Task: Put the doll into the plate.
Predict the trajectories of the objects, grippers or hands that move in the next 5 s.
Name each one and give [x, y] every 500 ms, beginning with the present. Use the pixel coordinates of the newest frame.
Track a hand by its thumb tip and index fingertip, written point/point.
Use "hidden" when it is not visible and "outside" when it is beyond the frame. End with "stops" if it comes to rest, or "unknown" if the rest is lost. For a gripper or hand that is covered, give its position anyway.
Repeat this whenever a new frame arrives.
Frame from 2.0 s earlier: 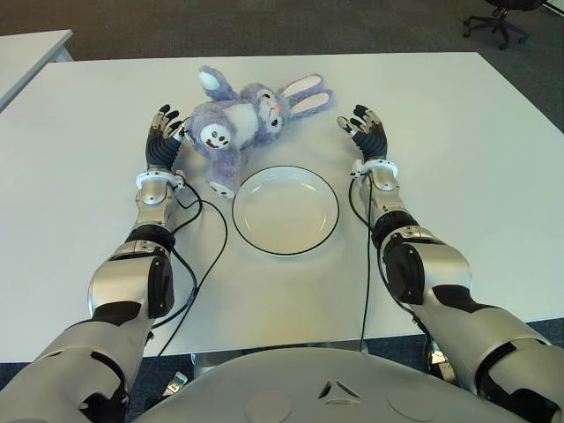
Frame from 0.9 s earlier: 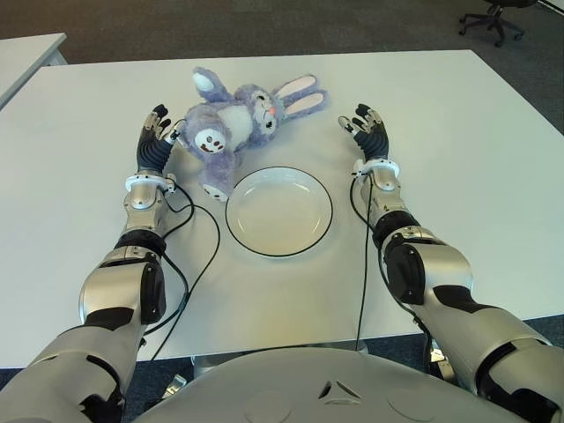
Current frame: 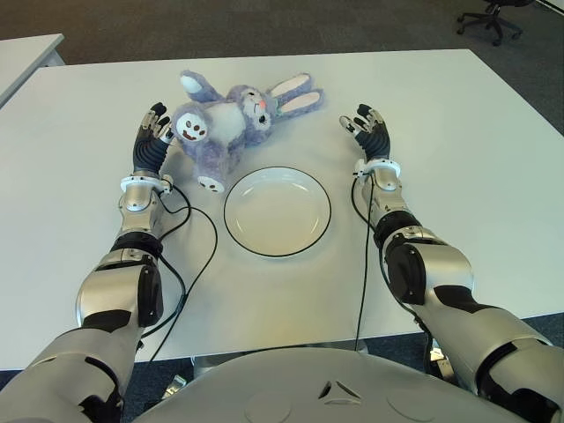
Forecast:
purple plush bunny doll: [234, 123] [232, 122] [228, 120] stops
left robot hand: [174, 122]/[161, 103] [171, 123]/[159, 102] [164, 123]/[152, 100] [159, 124]/[150, 103] [158, 130]/[151, 110] [156, 136]/[151, 116] [158, 141]/[153, 122] [164, 146]/[158, 128] [169, 150]/[163, 131] [172, 151]/[166, 133] [174, 151]/[166, 131]

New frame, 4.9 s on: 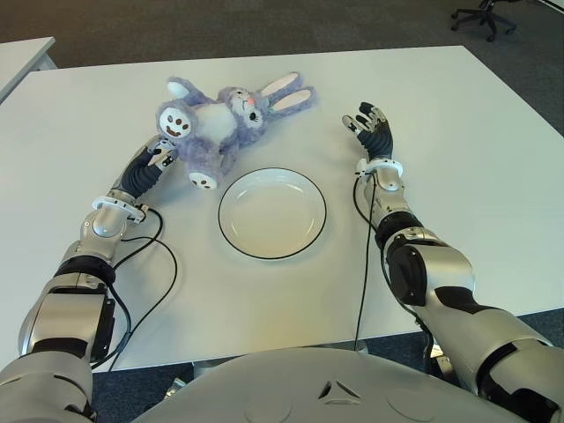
purple plush bunny doll: [224, 122] [225, 121] [227, 121] [229, 120] [231, 120] [231, 120] [234, 120] [236, 119] [236, 118] [239, 118] [241, 117]
left robot hand: [175, 152]/[167, 133] [170, 146]/[163, 124] [165, 139]/[158, 115] [168, 137]/[161, 112] [172, 138]/[165, 113] [179, 142]/[170, 119] [185, 146]/[176, 122] [188, 146]/[178, 121] [187, 143]/[176, 116] [178, 132]/[167, 100] [169, 125]/[152, 88]

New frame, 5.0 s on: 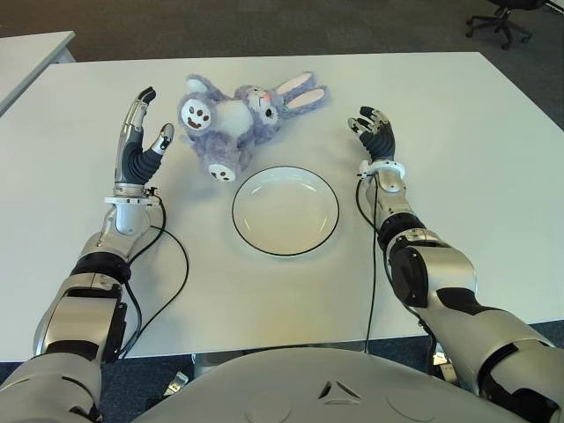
left robot hand: [169, 125]/[152, 88] [175, 119]/[148, 78] [186, 121]/[159, 77] [199, 126]/[175, 80] [213, 132]/[193, 85] [224, 137]/[208, 90] [224, 137]/[211, 91] [214, 129]/[198, 87] [199, 116]/[174, 79] [196, 111]/[167, 74] [200, 110]/[171, 72]

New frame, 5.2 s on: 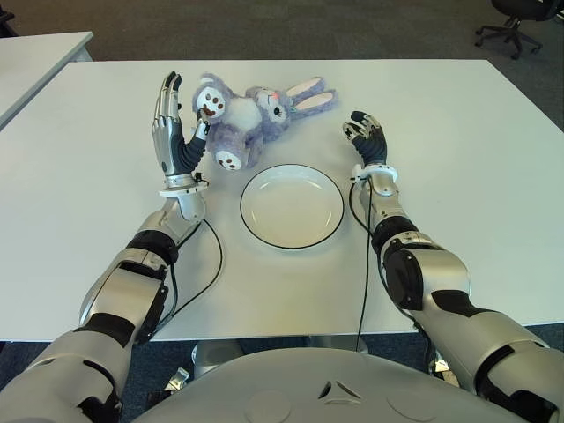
left robot hand: [203, 110]/[175, 71] [212, 114]/[184, 70] [218, 117]/[192, 72] [222, 121]/[199, 75] [226, 124]/[207, 79] [218, 120]/[201, 79] [206, 113]/[192, 79] [204, 111]/[191, 78] [202, 109]/[190, 77] [200, 108]/[192, 79] [194, 109]/[189, 81]

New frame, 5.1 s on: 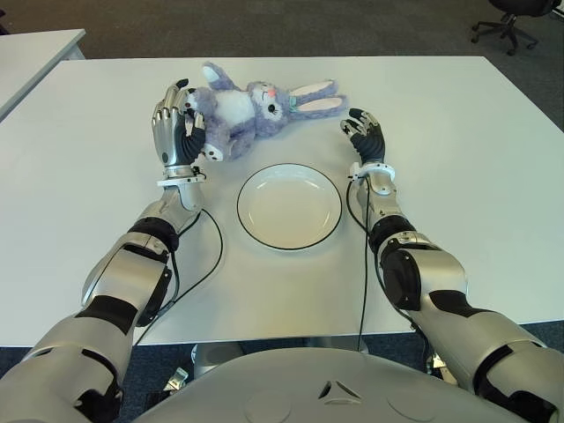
left robot hand: [193, 109]/[188, 81] [185, 109]/[182, 77] [185, 109]/[184, 79] [183, 108]/[184, 81] [183, 108]/[187, 86] [182, 107]/[192, 88] [182, 106]/[195, 88] [182, 102]/[195, 84] [181, 96]/[194, 78] [181, 85]/[194, 68] [181, 73]/[194, 56]

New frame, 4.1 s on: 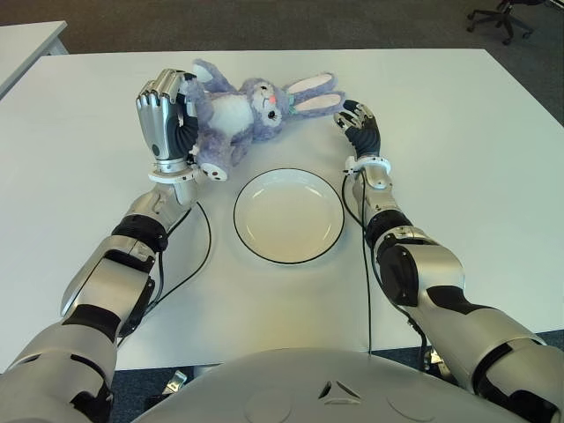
purple plush bunny doll: [245, 113] [243, 111] [242, 110] [241, 108] [240, 107] [240, 105] [238, 102] [237, 98] [237, 96] [236, 93] [235, 89]
left robot hand: [181, 95]/[194, 77] [181, 83]/[194, 65] [181, 71]/[195, 54] [182, 60]/[195, 44] [182, 54]/[196, 37] [183, 49]/[197, 32] [183, 41]/[198, 23] [183, 31]/[200, 13] [185, 26]/[201, 7] [186, 19]/[202, 4] [187, 11]/[203, 2]

